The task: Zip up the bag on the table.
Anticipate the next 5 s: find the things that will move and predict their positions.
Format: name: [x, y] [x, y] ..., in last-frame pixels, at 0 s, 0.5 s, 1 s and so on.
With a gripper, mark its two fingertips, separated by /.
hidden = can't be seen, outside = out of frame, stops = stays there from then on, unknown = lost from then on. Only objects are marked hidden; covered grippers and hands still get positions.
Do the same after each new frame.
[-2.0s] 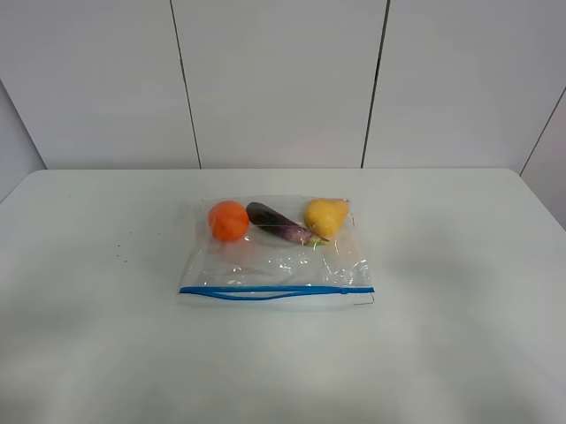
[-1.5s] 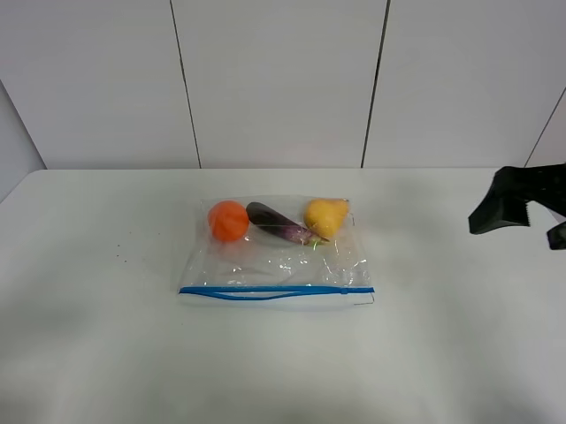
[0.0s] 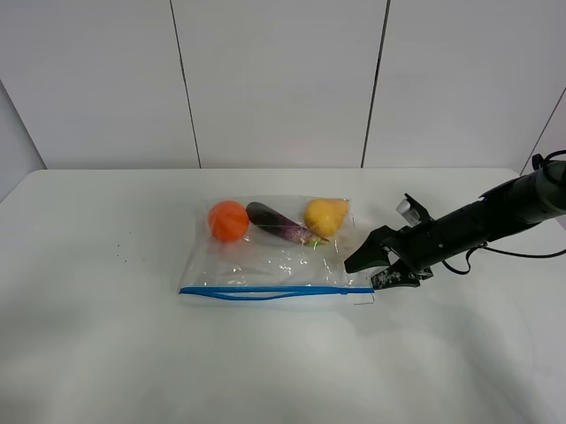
clear produce bag with blue zipper: [277, 248] [277, 248] [277, 248] [276, 247] [274, 246] [269, 236] [266, 222] [265, 217] stops
right gripper: [346, 269]/[373, 286] [344, 270]/[366, 285] [343, 271]/[359, 283] [343, 273]/[353, 282] [345, 276]/[348, 280] [340, 259]/[342, 264] [339, 239]/[341, 244] [339, 230]/[341, 235] [339, 226]/[341, 231] stops

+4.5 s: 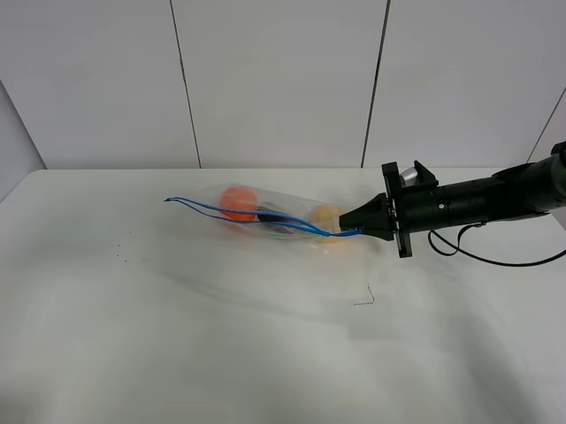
left gripper: outside [36, 190]/[11, 159] [115, 201]/[100, 160] [253, 211]/[238, 163] [322, 231]/[314, 187] [343, 240]/[337, 206] [333, 235]/[331, 215] [330, 225]/[329, 220] [326, 221]/[325, 218] [323, 220]/[322, 216] [320, 219]/[320, 215]

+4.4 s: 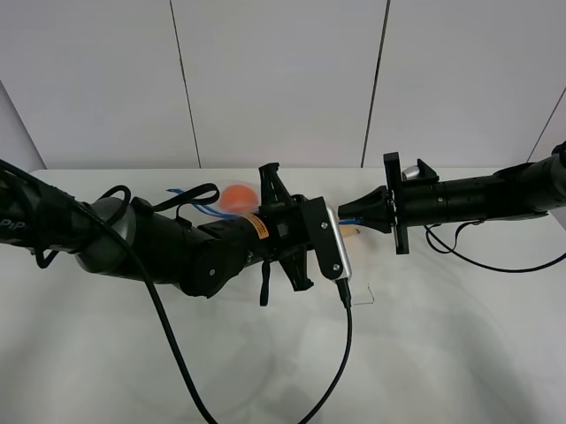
left gripper: [324, 220]/[323, 216] [321, 219]/[320, 216] [318, 219]/[318, 215] [294, 214]/[294, 210] [250, 204]/[250, 201] [209, 196]/[209, 192] [187, 191]/[186, 188] [178, 190]/[177, 186] [176, 191]/[174, 187] [173, 194]/[169, 188] [148, 215]/[129, 209]

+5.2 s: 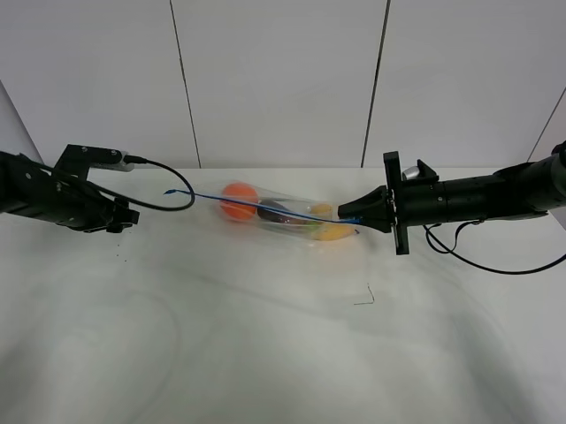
clear produce bag with blue zipper: [268, 210] [268, 210] [268, 210] [268, 210] [268, 210] [268, 210] [268, 210] [268, 210] [268, 210] [268, 216] [267, 235]
left gripper: [138, 218]/[118, 229] [132, 226]/[94, 234] [115, 244]/[64, 250] [91, 267]/[32, 274] [57, 325]/[12, 331] [15, 406]/[0, 411] outside outside outside outside outside
right gripper: [338, 214]/[339, 218] [338, 214]/[339, 218] [338, 214]/[339, 218] [338, 214]/[339, 218] [338, 214]/[339, 218] [338, 214]/[339, 218] [338, 214]/[339, 218] [338, 214]/[339, 218] [338, 214]/[339, 218] [346, 214]/[352, 219] [376, 216]/[399, 223]

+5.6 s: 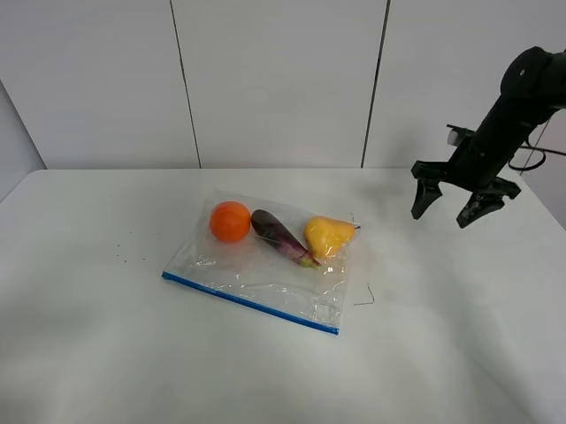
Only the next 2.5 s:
right gripper: [415, 218]/[460, 227] [454, 241]/[511, 248] [493, 263]/[562, 269] [531, 320]/[564, 327] outside outside

